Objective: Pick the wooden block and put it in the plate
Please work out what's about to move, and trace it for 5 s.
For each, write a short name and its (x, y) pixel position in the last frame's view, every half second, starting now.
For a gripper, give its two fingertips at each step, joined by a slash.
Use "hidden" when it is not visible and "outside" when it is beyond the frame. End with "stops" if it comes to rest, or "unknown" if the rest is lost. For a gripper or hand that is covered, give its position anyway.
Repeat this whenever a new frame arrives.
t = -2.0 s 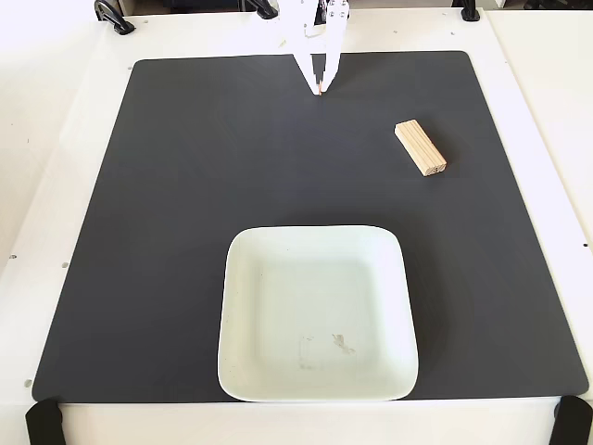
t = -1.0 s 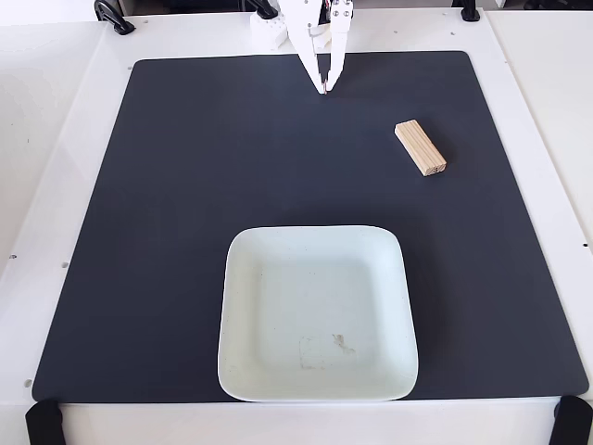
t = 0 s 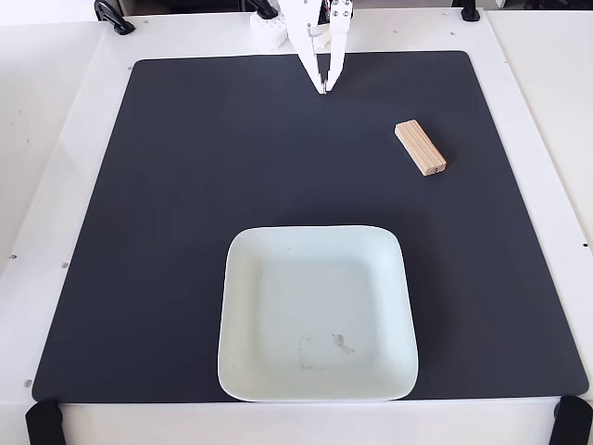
wooden block: (421, 147) (421, 147) (421, 147) (421, 147) (421, 147) (421, 147) (421, 147) (425, 146) (424, 147) (402, 127) (363, 170)
white robot gripper: (322, 93)/(328, 91) (339, 57)/(347, 54) (364, 20)/(372, 16) (417, 71)/(425, 68) (429, 125)/(438, 121) (410, 135)/(446, 125) (402, 158)/(452, 144) (414, 158)/(443, 147) (412, 159)/(441, 148) (383, 137)/(421, 129) (342, 180)/(384, 177)

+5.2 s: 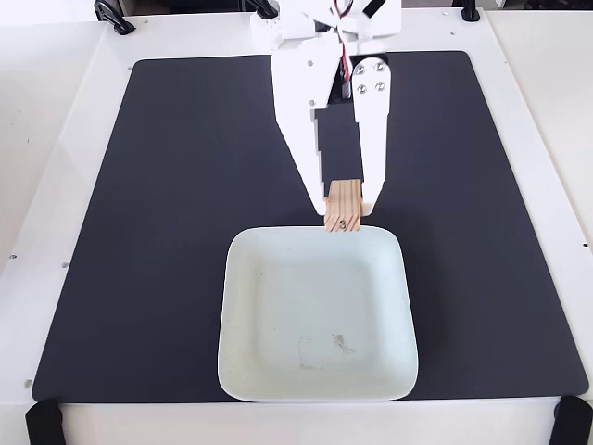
wooden block: (344, 205) (314, 249) (292, 287) (302, 302) (312, 317) stops
white robot gripper: (322, 214)/(365, 214) (294, 256)/(336, 259) (272, 289)/(310, 294) (275, 289)/(299, 291) (277, 288)/(287, 287) (308, 188)/(317, 185) (333, 108)/(341, 104) (331, 100)/(338, 96) (312, 99)/(318, 96) (292, 97)/(299, 95) (289, 96)/(296, 95)

